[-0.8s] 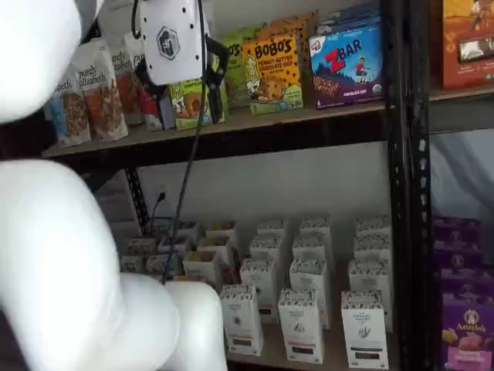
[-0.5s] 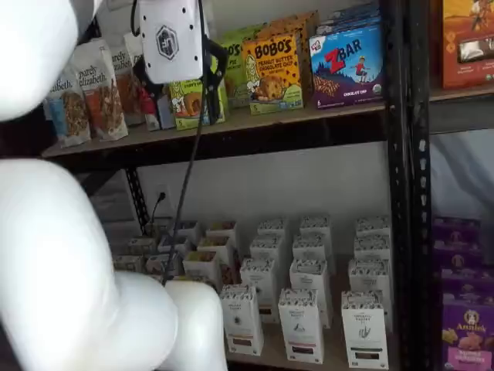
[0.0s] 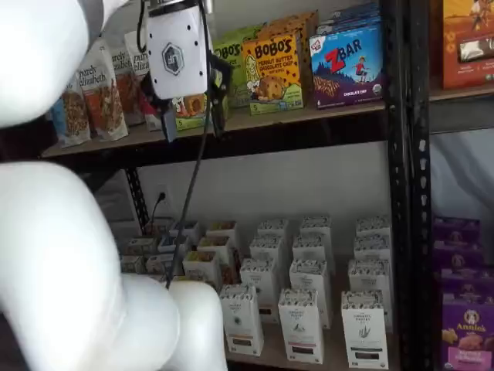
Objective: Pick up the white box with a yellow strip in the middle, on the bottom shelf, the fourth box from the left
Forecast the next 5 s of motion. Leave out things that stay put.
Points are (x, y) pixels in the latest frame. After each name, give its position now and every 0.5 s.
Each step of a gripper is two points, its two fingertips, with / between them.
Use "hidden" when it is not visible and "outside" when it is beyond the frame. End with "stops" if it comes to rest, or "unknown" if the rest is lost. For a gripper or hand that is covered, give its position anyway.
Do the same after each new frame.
gripper: (173, 133)/(218, 128) (182, 159)/(224, 156) (180, 185)/(218, 184) (184, 202)/(219, 201) (188, 220)/(221, 220) (196, 244)/(227, 243) (200, 259)/(230, 260) (201, 270)/(230, 273) (204, 276)/(231, 278) (210, 279)/(236, 282) (218, 283)/(244, 286)

